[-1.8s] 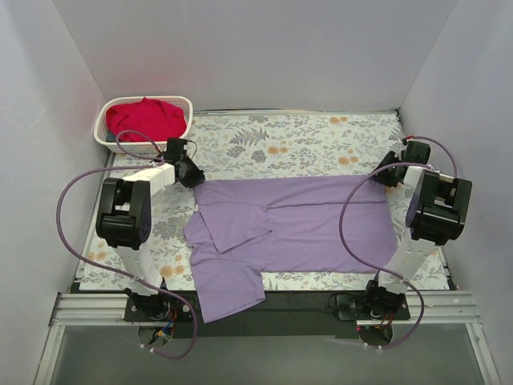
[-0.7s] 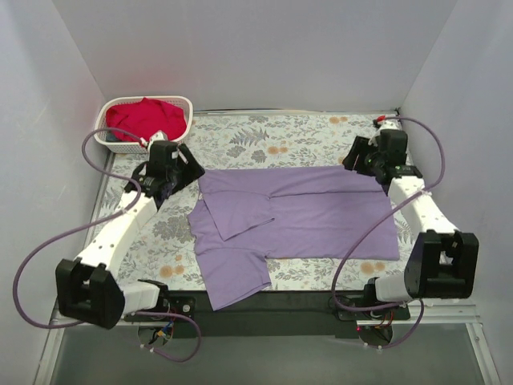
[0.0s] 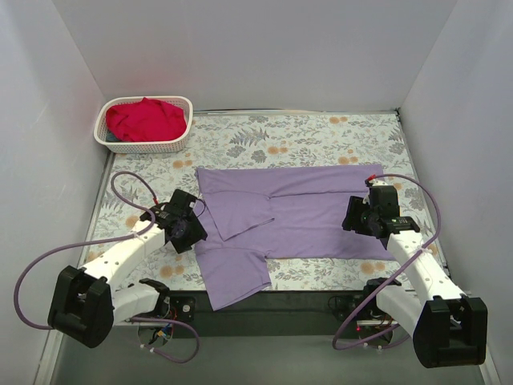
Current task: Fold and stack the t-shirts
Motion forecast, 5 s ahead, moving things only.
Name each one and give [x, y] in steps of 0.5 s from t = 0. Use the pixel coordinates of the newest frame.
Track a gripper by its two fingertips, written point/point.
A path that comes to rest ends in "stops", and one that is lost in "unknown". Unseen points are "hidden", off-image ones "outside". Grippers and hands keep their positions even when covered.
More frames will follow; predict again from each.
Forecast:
purple t-shirt: [286, 221] [286, 221] [286, 221] [286, 221] [286, 221] [286, 220] [285, 220] [284, 215] [284, 209] [284, 204] [284, 203]
robot's left gripper: [196, 246]/[201, 235] [198, 251]/[201, 244] [201, 248]/[201, 248] [200, 247]/[200, 247] [200, 242]/[200, 242] [200, 242]/[200, 242] [200, 240]/[200, 240] [198, 236]/[198, 236] [195, 226]/[195, 226] [196, 212]/[196, 212] [197, 210]/[197, 210]
robot's right gripper: [345, 223]/[359, 226] [346, 224]/[360, 227] [349, 230]/[365, 234] [372, 236]/[386, 244] [375, 245]/[389, 254] [372, 248]/[384, 257] [377, 253]/[377, 253] [378, 243]/[378, 243] [381, 221]/[381, 221] [378, 207]/[378, 207] [376, 204]/[376, 204]

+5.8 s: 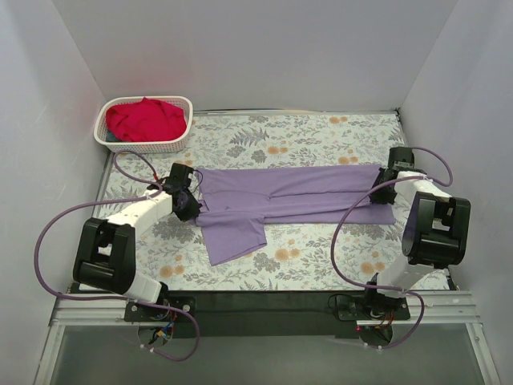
robot's left gripper: [197, 213]/[197, 213] [188, 213]/[195, 194] [200, 248]/[208, 228] [214, 253]/[220, 240] [221, 245]/[221, 245] [234, 179]/[234, 179] [231, 162]/[231, 162] [229, 168]/[229, 168] [222, 180]/[223, 178] [214, 188]/[217, 182] [201, 196]/[207, 183]
robot's right gripper: [373, 200]/[374, 200] [359, 187]/[373, 192] [290, 222]/[301, 220] [259, 240]/[268, 237] [261, 241]/[261, 241] [251, 200]/[251, 200] [265, 178]/[265, 178] [265, 182]/[265, 182] [266, 181]/[266, 181] [266, 181]/[266, 181] [278, 177]/[285, 176]

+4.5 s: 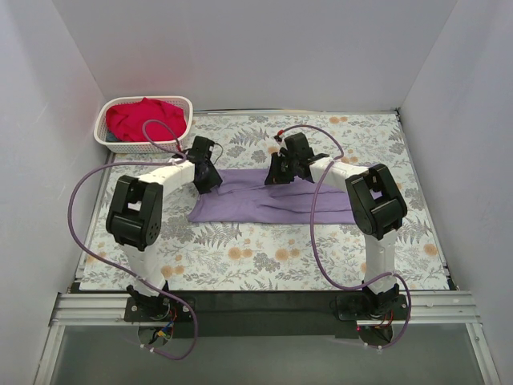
robot's left gripper: [213, 189]/[216, 182] [201, 198]/[206, 186] [199, 214]/[199, 213] [197, 214]/[198, 213] [194, 217]/[194, 216] [188, 217]/[192, 209] [204, 212]/[206, 205] [196, 215]/[198, 207] [208, 181]/[211, 171] [212, 185]/[215, 177] [213, 183]/[214, 180]
robot's right gripper: [266, 182]/[267, 182] [279, 178]/[287, 176] [285, 208]/[292, 207] [285, 212]/[289, 211] [294, 185]/[299, 184] [335, 181]/[343, 182] [355, 205]/[363, 208] [360, 203]/[370, 208] [294, 173]/[304, 174] [267, 176]/[275, 176] [258, 177]/[263, 178]

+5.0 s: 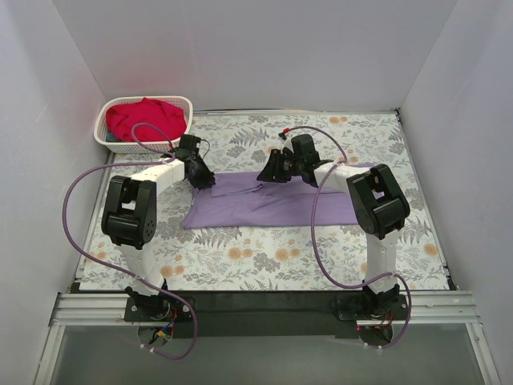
purple t-shirt: [285, 197] [285, 197] [286, 198] [287, 198] [287, 198] [282, 210] [274, 225] [272, 230] [273, 232] [265, 224] [253, 206]
robot's left gripper: [213, 183]/[214, 180] [213, 183]/[214, 180] [209, 185]/[210, 181] [215, 176]/[222, 160] [223, 199]/[231, 185] [221, 181]/[228, 167] [228, 158]/[237, 146] [225, 151]/[233, 137] [237, 179]/[242, 171] [243, 165]/[250, 157] [247, 149]/[257, 136]
robot's right gripper: [258, 177]/[263, 178] [256, 181]/[257, 181] [264, 185]/[265, 185] [294, 180]/[302, 178] [316, 212]/[327, 210] [304, 226]/[317, 223] [256, 269]/[266, 261] [280, 267]/[290, 258] [293, 274]/[302, 266] [277, 277]/[286, 269] [249, 261]/[258, 253]

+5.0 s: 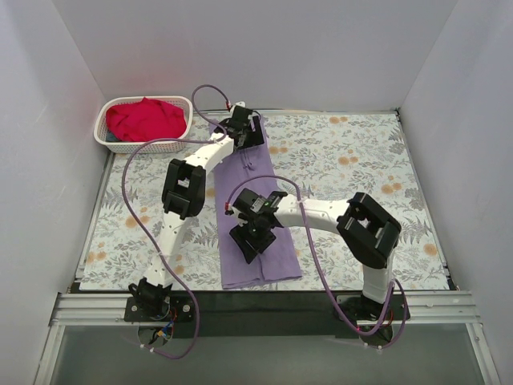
purple t-shirt: [253, 206] [252, 206] [252, 206] [252, 206] [252, 206] [252, 206] [252, 206] [252, 206] [249, 204] [246, 188] [244, 178]
robot's left gripper: [246, 149]/[258, 135] [230, 145]/[244, 125] [207, 234]/[222, 213] [216, 282]/[229, 266] [222, 283]/[234, 268] [222, 278]/[232, 267] [223, 278]/[230, 271] [230, 279]/[230, 279] [231, 275]/[231, 275] [218, 210]/[218, 210] [217, 194]/[217, 194]
robot's right gripper: [248, 260]/[258, 252] [257, 241]/[271, 232] [286, 256]/[299, 250] [291, 267]/[301, 264] [292, 271]/[297, 270] [294, 272]/[295, 271] [294, 272]/[295, 272] [296, 272]/[296, 272] [298, 257]/[298, 257] [285, 192]/[285, 192] [279, 179]/[279, 179]

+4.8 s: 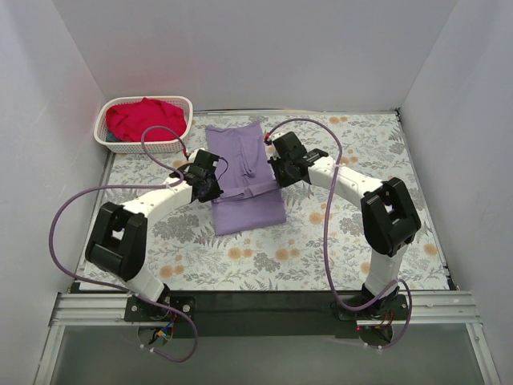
purple t-shirt: [244, 179] [244, 178] [244, 178] [245, 178] [245, 178] [246, 180] [246, 188] [247, 197] stops
robot's left gripper: [217, 194]/[217, 194] [217, 187]/[217, 187] [213, 195]/[220, 186] [238, 202]/[242, 197] [243, 223]/[246, 220] [246, 226]/[250, 222] [240, 255]/[246, 249] [223, 204]/[226, 199] [220, 198]/[221, 195] [200, 184]/[209, 163] [195, 215]/[205, 192]
robot's right gripper: [280, 182]/[280, 182] [275, 174]/[275, 174] [272, 177]/[278, 174] [260, 179]/[265, 177] [255, 195]/[258, 193] [256, 166]/[263, 164] [267, 191]/[275, 188] [262, 188]/[268, 187] [270, 185]/[275, 185] [246, 175]/[250, 173] [235, 190]/[238, 190]

